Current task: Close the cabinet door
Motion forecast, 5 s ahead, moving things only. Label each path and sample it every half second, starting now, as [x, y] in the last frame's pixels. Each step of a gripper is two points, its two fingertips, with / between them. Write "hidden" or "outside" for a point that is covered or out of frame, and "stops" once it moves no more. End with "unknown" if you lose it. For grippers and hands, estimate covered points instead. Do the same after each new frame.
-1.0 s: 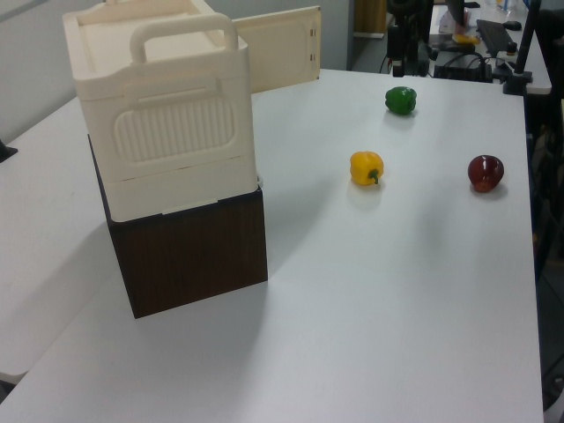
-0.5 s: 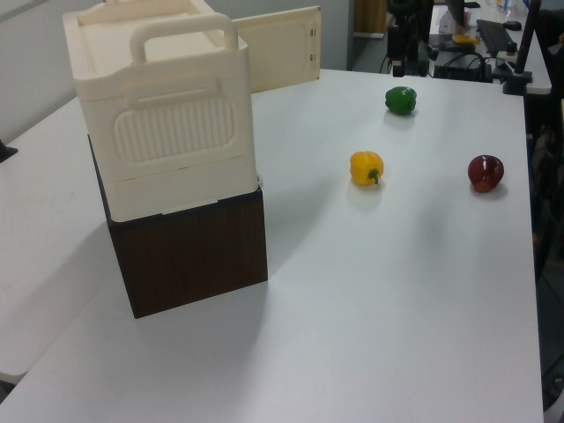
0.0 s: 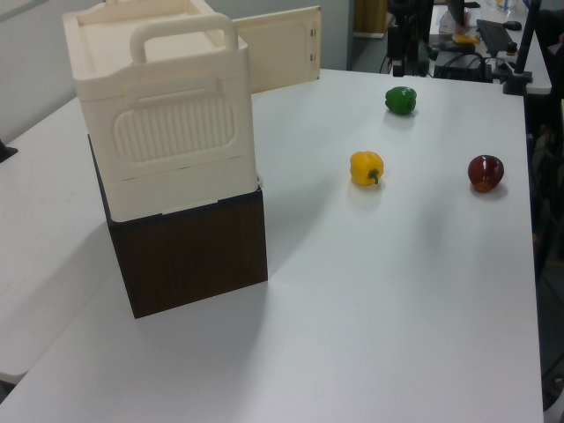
cream plastic cabinet door: [266, 53] [266, 53] [266, 53] [266, 53] [266, 53] [266, 53] [266, 53] [266, 53] [270, 56] [269, 68] [236, 90]
gripper: [413, 62]/[399, 77] [413, 62]/[399, 77] [415, 64]/[402, 79] [413, 78]/[412, 80] [395, 70]/[394, 70] [357, 47]/[357, 47] [323, 23]/[323, 23] [306, 18]/[305, 18] [290, 38]/[289, 38] [283, 69]/[283, 69] [271, 87]/[270, 87]

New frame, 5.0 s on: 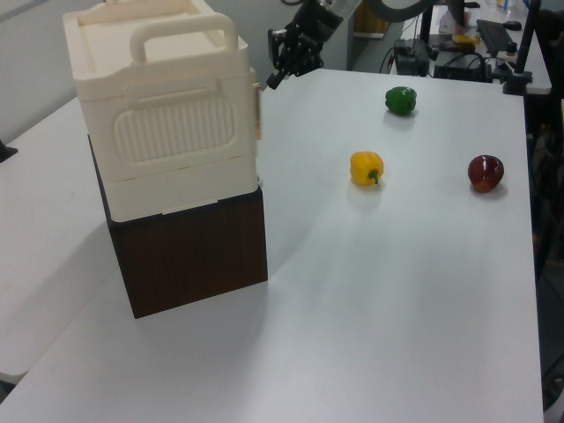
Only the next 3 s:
gripper: [271, 87]/[271, 87] [262, 99]/[262, 99] [269, 109]/[268, 109] [320, 120]/[314, 123] [374, 94]/[366, 100] [400, 53]/[385, 66] [408, 49]/[393, 62]

